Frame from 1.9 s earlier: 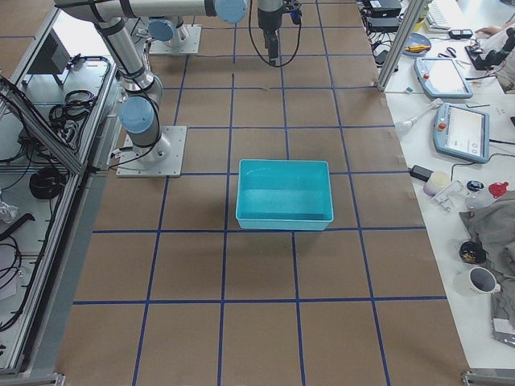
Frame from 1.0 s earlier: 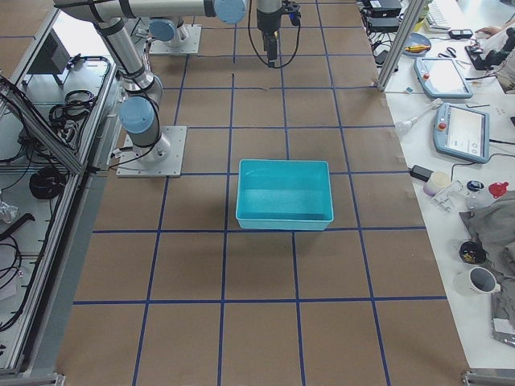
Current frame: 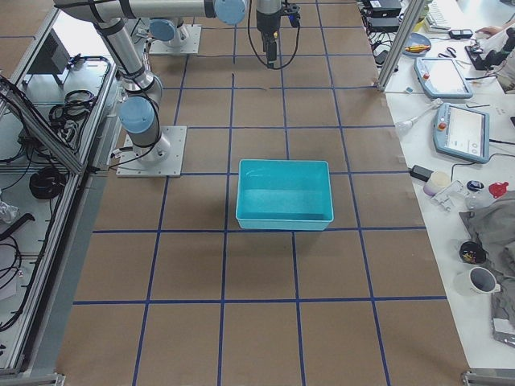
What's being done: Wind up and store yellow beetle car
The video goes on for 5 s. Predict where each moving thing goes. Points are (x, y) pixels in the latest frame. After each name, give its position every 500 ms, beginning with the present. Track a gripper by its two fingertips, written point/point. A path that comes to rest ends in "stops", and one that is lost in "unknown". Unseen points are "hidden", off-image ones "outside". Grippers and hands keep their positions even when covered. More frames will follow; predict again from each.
robot's left gripper: outside outside outside outside outside outside/(272, 7) (278, 11)/(266, 16) (283, 13)/(267, 13) (283, 20)/(268, 20) (282, 23)/(267, 23) (281, 26)/(267, 26)

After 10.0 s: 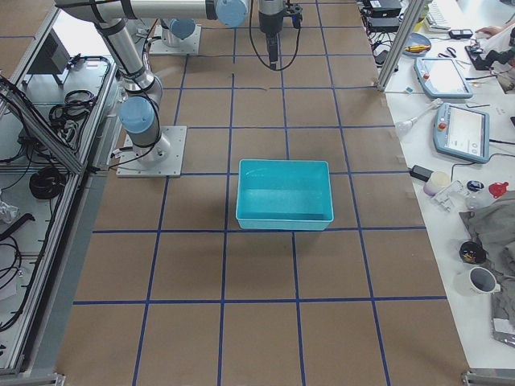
yellow beetle toy car: hidden hidden hidden hidden hidden (276, 67) (278, 87) (279, 114) (281, 132) stops
robot's left gripper: (276, 18)/(269, 18) (276, 18)/(270, 18) (276, 17)/(269, 17) (275, 17)/(268, 16) (280, 14)/(265, 14) (280, 13)/(265, 13) (280, 13)/(265, 15) (285, 4)/(270, 9) outside/(274, 3) outside outside
robot's right gripper: (271, 53)/(273, 69) (271, 54)/(273, 69) (271, 54)/(273, 69) (271, 54)/(273, 69) (271, 54)/(273, 69) (271, 54)/(273, 69) (271, 54)/(273, 69) (270, 56)/(273, 71) (271, 67)/(281, 82) (272, 90)/(290, 100) (272, 111)/(293, 116)

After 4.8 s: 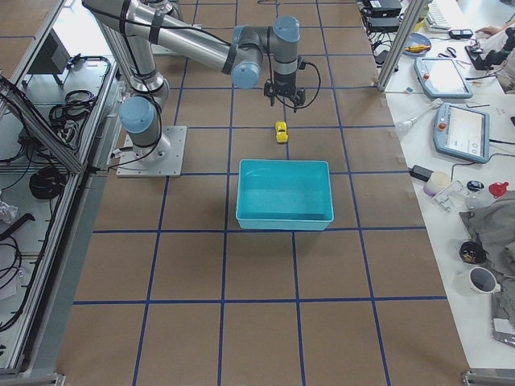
yellow beetle toy car: (281, 132) (281, 132) (281, 132) (281, 132) (286, 130) (291, 127) (294, 129) (294, 147) (293, 164) (288, 180) (283, 195)
robot's right gripper: (273, 105)/(294, 111) (272, 118)/(293, 121) (275, 121)/(295, 122) (276, 126)/(296, 127) (277, 129)/(292, 129) (282, 130)/(293, 130) (290, 123)/(301, 123) (296, 128)/(309, 129) (288, 158)/(301, 159) (275, 183)/(287, 185) (275, 193)/(286, 196)

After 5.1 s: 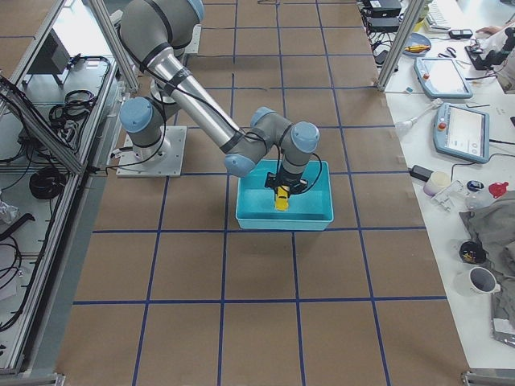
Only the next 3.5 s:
robot's right gripper: (275, 193)/(287, 196) (277, 189)/(290, 192) (277, 183)/(297, 188) (268, 155)/(288, 170) (270, 115)/(276, 137) (275, 81)/(275, 100) (270, 61)/(268, 77) (267, 57)/(265, 73)

